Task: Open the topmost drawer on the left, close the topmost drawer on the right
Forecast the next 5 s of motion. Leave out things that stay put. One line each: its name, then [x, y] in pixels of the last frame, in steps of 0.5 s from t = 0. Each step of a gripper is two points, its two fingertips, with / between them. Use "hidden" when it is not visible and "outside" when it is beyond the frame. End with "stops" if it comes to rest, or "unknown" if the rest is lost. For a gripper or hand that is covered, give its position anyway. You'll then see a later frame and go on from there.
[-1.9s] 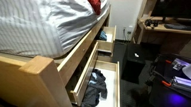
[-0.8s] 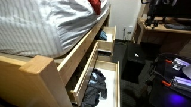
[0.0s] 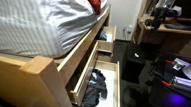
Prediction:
gripper: [153, 33]/[151, 32] [166, 37]/[161, 36] [162, 36]/[158, 36] [143, 42]/[141, 43] [131, 48]/[131, 50] [115, 37]/[112, 36] [110, 39]/[105, 35] [110, 37]/[105, 32] [119, 39]/[116, 32] [116, 46]/[113, 38] [112, 55]/[109, 47]

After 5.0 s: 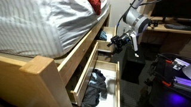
gripper: [112, 55]/[109, 47] [112, 54]/[107, 48] [113, 54]/[107, 50] [104, 51]/[100, 45] [101, 51]/[98, 45] [101, 48]/[96, 43] [100, 49]/[95, 44] [102, 52]/[98, 45] [102, 52]/[98, 46] [97, 58]/[91, 53] [97, 59]/[90, 54]

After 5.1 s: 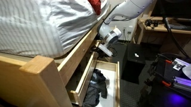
wooden drawer with dark clothes: [83, 74] [90, 75] [96, 75] [103, 76] stops
gripper: [97, 59]/[91, 54] [105, 59]/[98, 54] [123, 62]/[115, 56] [130, 61]/[122, 55] [129, 48]/[123, 42] [134, 26]/[129, 19] [140, 23]/[138, 14] [138, 25]/[136, 18] [131, 35]/[130, 28] [131, 35]/[130, 28] [129, 36]/[128, 30]

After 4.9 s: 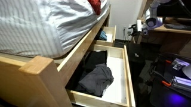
wooden drawer with blue clothes: [106, 39] [106, 39] [106, 39] [106, 39] [106, 39] [104, 38] [101, 37] stops
gripper: [129, 36]/[129, 30] [128, 38]/[127, 33] [128, 38]/[127, 32] [124, 42]/[122, 36] [122, 41]/[121, 36] [112, 42]/[110, 36] [107, 43]/[105, 37] [111, 42]/[109, 36] [115, 42]/[114, 36] [116, 42]/[115, 36] [111, 47]/[110, 41]

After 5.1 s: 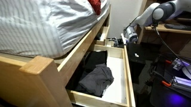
gripper: [111, 48]/[109, 42] [111, 46]/[110, 40] [111, 45]/[110, 39] [111, 44]/[110, 38] [108, 43]/[108, 37] [105, 42]/[105, 36] [106, 42]/[105, 36] [105, 42]/[104, 36] [102, 44]/[100, 38] [101, 44]/[100, 38] [100, 46]/[98, 40]

